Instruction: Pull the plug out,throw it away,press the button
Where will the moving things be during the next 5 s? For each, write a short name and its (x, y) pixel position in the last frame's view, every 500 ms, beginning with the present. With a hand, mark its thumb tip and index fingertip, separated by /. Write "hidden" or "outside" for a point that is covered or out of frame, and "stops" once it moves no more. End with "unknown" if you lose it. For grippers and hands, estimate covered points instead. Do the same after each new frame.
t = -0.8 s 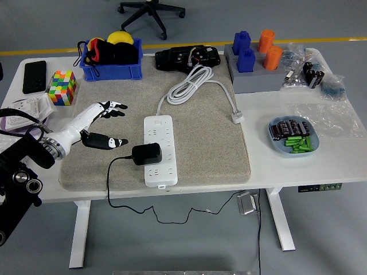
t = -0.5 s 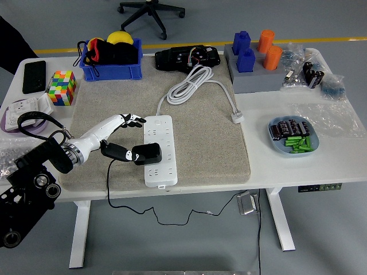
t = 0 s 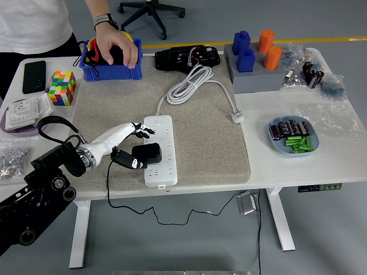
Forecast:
black power adapter plug: (147, 154) (151, 154) (151, 147) (132, 138) (116, 134) (111, 141) stops
white and black robot hand: (146, 166)/(154, 133) (154, 163)/(157, 142) (154, 155)/(154, 135) (136, 146)/(135, 127) (123, 140)/(120, 120) (125, 141)/(121, 112) (128, 133)/(125, 95) (145, 117)/(146, 94) (148, 117)/(157, 110) (150, 120)/(159, 120) (150, 123)/(159, 124)
human hand with wristwatch: (111, 63)/(126, 64) (142, 122)/(174, 125) (142, 120)/(174, 125) (149, 117)/(174, 122) (155, 115)/(174, 120) stops

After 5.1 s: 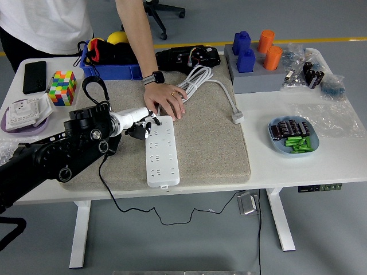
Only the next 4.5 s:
white and black robot hand: (150, 123)/(159, 124) (140, 93)/(152, 90) (114, 84)/(110, 62) (81, 84)/(68, 56) (70, 81)/(56, 54) (71, 82)/(57, 56) (69, 83)/(56, 58) (67, 85)/(53, 61) stops
human hand with wristwatch: (154, 115)/(174, 120) (154, 114)/(174, 120) (76, 34)/(83, 42) outside outside outside outside outside outside outside

